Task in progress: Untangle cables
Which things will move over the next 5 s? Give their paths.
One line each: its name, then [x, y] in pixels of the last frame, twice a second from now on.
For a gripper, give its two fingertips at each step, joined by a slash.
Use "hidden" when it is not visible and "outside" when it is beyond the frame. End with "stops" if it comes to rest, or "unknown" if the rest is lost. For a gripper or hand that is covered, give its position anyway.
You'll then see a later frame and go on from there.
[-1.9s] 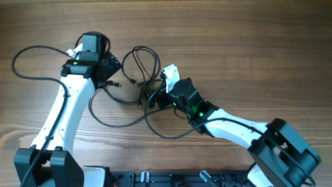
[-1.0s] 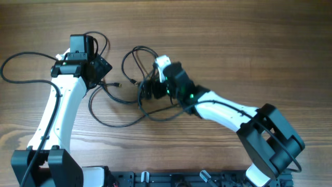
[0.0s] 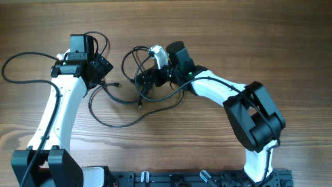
long black cable: [117, 73] [117, 72] [117, 72] [121, 69] [135, 65] [156, 69] [165, 73] [168, 72] [170, 67] stops
black cable with gold plug: [134, 105] [133, 105] [133, 105] [135, 104] [139, 102] [144, 106] [148, 113] stops
short black cable: [135, 76] [135, 75] [135, 75] [141, 73] [157, 70] [174, 75] [178, 77] [178, 77] [177, 77] stops
robot's left gripper: [85, 86]/[104, 67] [85, 86]/[104, 67] [86, 86]/[105, 68] [101, 84]/[123, 72] [139, 80]/[164, 80] [164, 82]/[188, 91] [170, 79]/[192, 92] [145, 75]/[172, 77] [156, 67]/[183, 79] [170, 70]/[181, 77] [178, 73]/[178, 73]
robot's right gripper: [135, 79]/[149, 70] [132, 86]/[143, 79] [136, 85]/[137, 85] [153, 66]/[153, 66] [172, 61]/[172, 61] [181, 54]/[181, 54] [185, 51]/[185, 51] [186, 48]/[187, 48] [183, 34]/[184, 34] [178, 38]/[178, 38] [177, 39]/[177, 39]

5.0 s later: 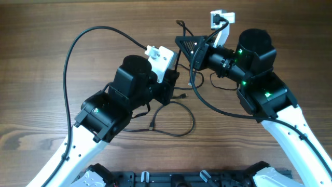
long black cable: [169, 66] [162, 65] [152, 62] [143, 60] [135, 59] [126, 58] [107, 61] [80, 67] [52, 75] [76, 61] [106, 47]
short black cable: [175, 79] [171, 81] [162, 85] [155, 87] [153, 85] [153, 83] [169, 77] [196, 69] [213, 70] [218, 66] [219, 65]
robot's left gripper: [178, 73]/[178, 73] [178, 68]/[179, 68] [155, 55]/[155, 55] [148, 53]/[148, 53] [138, 56]/[138, 56] [141, 49]/[141, 49] [83, 50]/[83, 50] [75, 53]/[75, 53] [67, 54]/[67, 54] [91, 43]/[91, 43] [133, 30]/[133, 30]
robot's right gripper: [177, 39]/[177, 39] [176, 42]/[189, 43] [177, 54]/[202, 49] [166, 82]/[176, 60] [159, 83]/[165, 58] [165, 79]/[165, 78] [189, 69]/[189, 69] [224, 73]/[224, 73] [230, 72]/[239, 71] [200, 65]/[217, 63] [176, 62]/[190, 63]

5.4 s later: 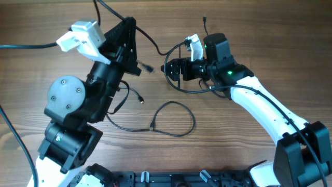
long black cable: [130, 37] [120, 44] [117, 40] [118, 34] [130, 28] [112, 33] [108, 37] [103, 41] [99, 44] [95, 45] [95, 44]
robot's left gripper: [133, 19]/[133, 19] [128, 20]/[128, 20] [126, 19]/[126, 19] outside outside [68, 10]/[67, 9] [48, 32]/[47, 30] [44, 47]/[40, 23] [90, 78]/[102, 58] [82, 82]/[104, 73] [81, 76]/[104, 75]
robot's right gripper: [162, 68]/[180, 64] [168, 59]/[188, 58] [166, 68]/[185, 64] [168, 67]/[186, 66] [189, 50]/[207, 52] [189, 51]/[207, 53] [188, 53]/[206, 56] stops

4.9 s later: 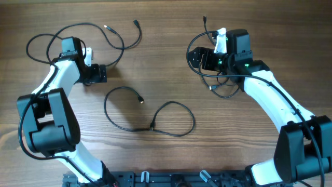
long black cable: [95, 45] [94, 43] [93, 30] stops
black cable with gold plug: [149, 114] [149, 114] [149, 114] [149, 114] [149, 114] [149, 114] [149, 114] [148, 114] [146, 114] [143, 113] [110, 107]
robot's left gripper: [81, 78]/[104, 77] [80, 65]/[103, 65] [76, 45]/[99, 45] [81, 59]/[104, 59] [89, 81]/[114, 81] [101, 92]/[126, 90] [100, 106]/[124, 106] [94, 108]/[117, 108] [94, 108]/[114, 108] [90, 104]/[98, 103] [55, 100]/[60, 99]
robot's right gripper: [188, 55]/[207, 58] [188, 55]/[207, 58] [188, 56]/[207, 59] [189, 56]/[208, 60] [188, 52]/[207, 55] [188, 47]/[207, 50] stops

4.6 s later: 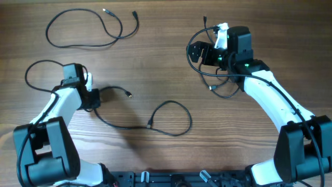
black cable with gold plug: [143, 113] [102, 106] [93, 105] stops
robot's left gripper: [87, 103]/[95, 102] [45, 104]/[51, 102] [21, 111]/[38, 101] [48, 80]/[74, 74] [126, 76]/[148, 86] [155, 79]/[174, 95] [166, 83]/[184, 100] [166, 90]/[183, 107] [169, 93]/[185, 111] [169, 92]/[185, 110] [173, 85]/[189, 104]
robot's right gripper: [188, 48]/[207, 51] [188, 48]/[207, 51] [188, 48]/[207, 51] [189, 50]/[209, 54] [210, 66]/[233, 74] [234, 70]/[255, 82] [233, 81]/[253, 90] [242, 83]/[262, 92] [242, 84]/[262, 93] [248, 80]/[269, 90] [246, 76]/[264, 85]

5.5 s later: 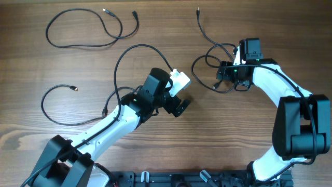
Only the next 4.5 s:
short black cable: [214, 59] [213, 59] [212, 58] [209, 54] [199, 33] [198, 29] stops
robot's left gripper: [174, 84]/[190, 102] [171, 81]/[189, 99] [153, 76]/[176, 84] [153, 76]/[176, 84] [152, 76]/[176, 84] [147, 69]/[172, 75] [145, 74]/[170, 79] [143, 78]/[167, 84] [127, 74]/[154, 78] [90, 86]/[117, 86]
robot's right gripper: [218, 73]/[236, 78] [219, 77]/[240, 82] [207, 93]/[227, 98] [205, 79]/[224, 84] [197, 49]/[215, 55] [215, 50]/[240, 56] [221, 54]/[248, 61] stops

